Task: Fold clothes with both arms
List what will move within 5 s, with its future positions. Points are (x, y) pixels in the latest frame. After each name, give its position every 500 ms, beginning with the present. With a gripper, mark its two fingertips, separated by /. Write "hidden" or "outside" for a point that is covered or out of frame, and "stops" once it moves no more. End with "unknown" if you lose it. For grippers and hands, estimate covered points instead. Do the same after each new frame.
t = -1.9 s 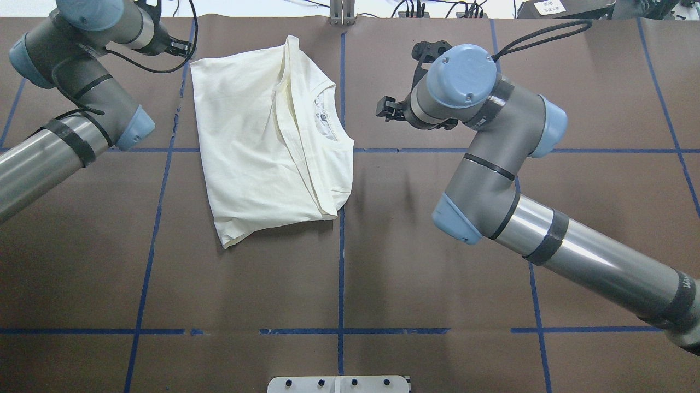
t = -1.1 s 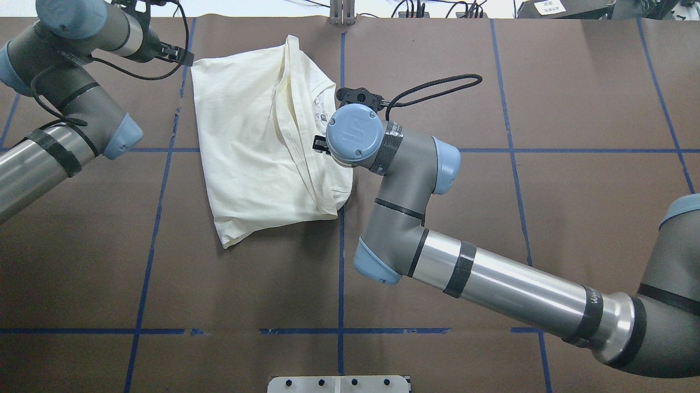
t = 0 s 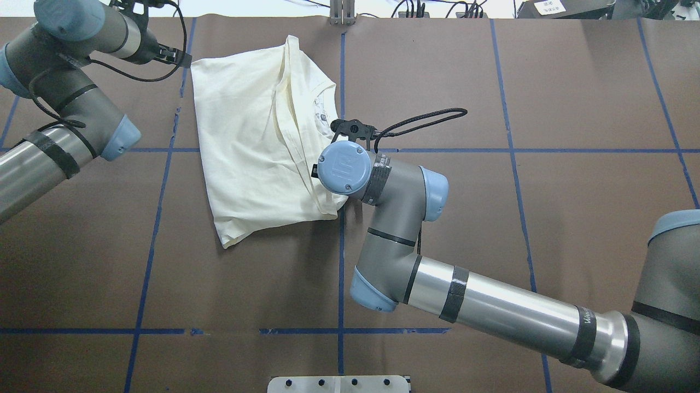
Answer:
white T-shirt: (270, 142) (270, 142) (272, 144) (290, 157) (315, 182) (324, 193) stops
robot's right gripper: (337, 179)/(353, 182) (340, 173)/(352, 175) (346, 171)/(346, 172) (378, 197)/(378, 197) (392, 247)/(393, 247) (372, 252)/(398, 249) (349, 280)/(389, 267) (354, 289)/(380, 279) (354, 291)/(374, 283) (361, 288)/(364, 287) (366, 285)/(367, 285)

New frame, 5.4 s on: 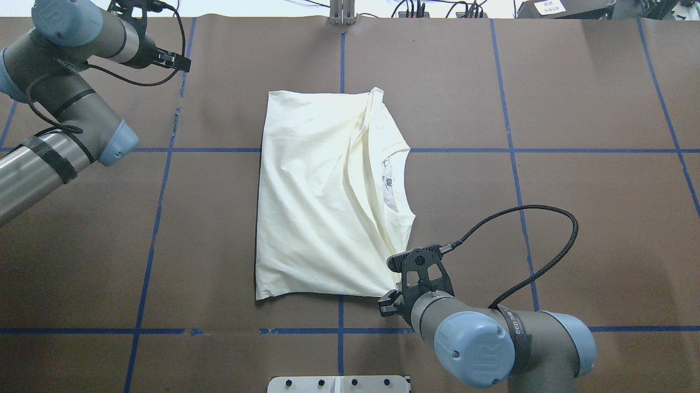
robot's left gripper: (153, 59)/(188, 69) (153, 60)/(188, 69) (153, 59)/(189, 69) (158, 59)/(194, 69) (159, 62)/(194, 71) (158, 63)/(193, 72) (158, 63)/(194, 72) (158, 63)/(194, 72) (160, 67)/(195, 75) (192, 128)/(226, 127) (229, 227)/(259, 214)
robot's right gripper: (397, 287)/(398, 287) (402, 302)/(411, 300) (374, 250)/(410, 245) (357, 181)/(391, 183) (364, 169)/(378, 171) (369, 170)/(372, 171) (380, 168)/(380, 168) (397, 166)/(397, 166) (385, 168)/(405, 170) (394, 186)/(433, 193) (407, 210)/(443, 224)

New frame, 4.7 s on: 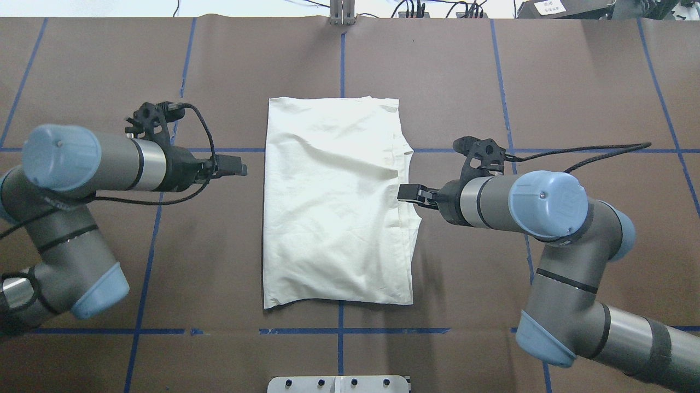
robot's left gripper: (206, 162)/(240, 156) (241, 252)/(267, 238) (255, 286)/(275, 273) (259, 298)/(279, 286) (265, 301)/(284, 290) (275, 296)/(276, 295) stops
robot's right gripper: (401, 196)/(438, 206) (407, 210)/(444, 225) (408, 208)/(444, 223) (408, 208)/(444, 223) (408, 208)/(444, 223) (402, 215)/(438, 230) (377, 238)/(411, 256) (383, 255)/(417, 271) (385, 261)/(416, 275) (387, 262)/(412, 274) (387, 264)/(411, 275)

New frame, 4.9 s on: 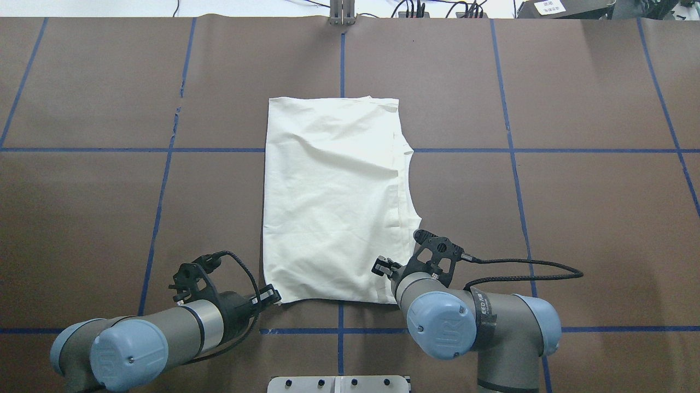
white T-shirt: (338, 202) (338, 202) (337, 218) (336, 235) (336, 235) (338, 212) (338, 202) (338, 196) stops
robot's left gripper: (278, 294)/(279, 294) (278, 294)/(279, 294) (279, 294)/(279, 293) (275, 302)/(276, 302) (270, 313)/(271, 313) (272, 237)/(273, 237) (267, 178)/(268, 178) (262, 166)/(263, 166) (256, 163)/(269, 161) (227, 148)/(265, 146) (224, 148)/(262, 146)
robot's right gripper: (387, 263)/(411, 274) (391, 266)/(402, 271) (392, 264)/(394, 265) (407, 268)/(409, 269) (403, 259)/(405, 260) (399, 199)/(400, 200) (385, 169)/(387, 170) (386, 165)/(388, 166) (373, 148)/(399, 157) (354, 151)/(393, 159) (350, 186)/(390, 182)

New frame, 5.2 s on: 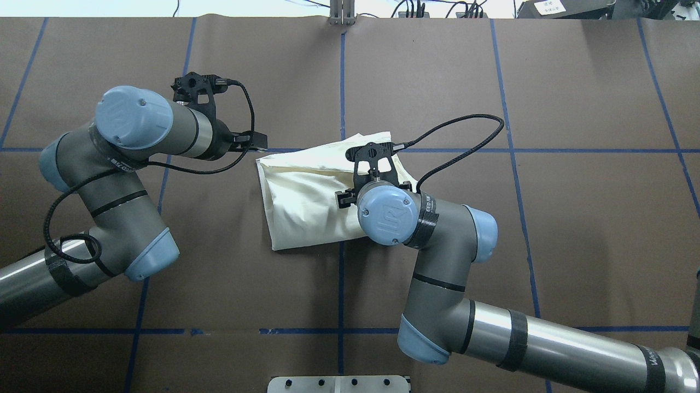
robot's left gripper: (224, 149)/(262, 147) (224, 149)/(262, 147) (223, 149)/(262, 147) (224, 149)/(262, 147) (235, 159)/(271, 158) (265, 215)/(298, 215) (278, 233)/(311, 234) (279, 231)/(312, 230) (276, 223)/(309, 219) (284, 223)/(316, 218) (291, 228)/(323, 223)
robot's right gripper: (351, 193)/(390, 187) (355, 191)/(393, 184) (356, 160)/(394, 156) (367, 115)/(405, 114) (370, 91)/(409, 90) (370, 90)/(409, 89) (370, 89)/(410, 89) (370, 90)/(410, 89) (371, 90)/(410, 90) (374, 91)/(413, 91) (377, 93)/(416, 93)

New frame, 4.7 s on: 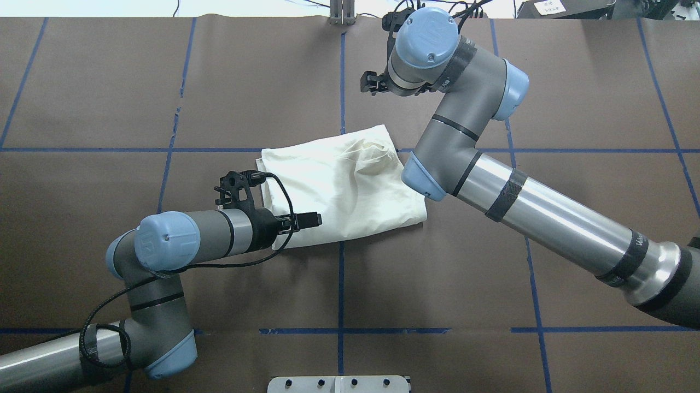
robot's left gripper: (287, 224)/(319, 219) (293, 234)/(325, 229) (287, 257)/(317, 255) (286, 244)/(316, 235) (293, 233)/(322, 219) (294, 231)/(323, 217) (242, 180)/(278, 172) (88, 91)/(130, 106) outside outside outside
robot's right gripper: (374, 92)/(414, 91) (378, 93)/(417, 93) (378, 93)/(418, 93) (378, 94)/(417, 94) (378, 93)/(418, 93) (382, 89)/(421, 90) (440, 74)/(482, 70) (596, 72)/(637, 60) outside outside outside

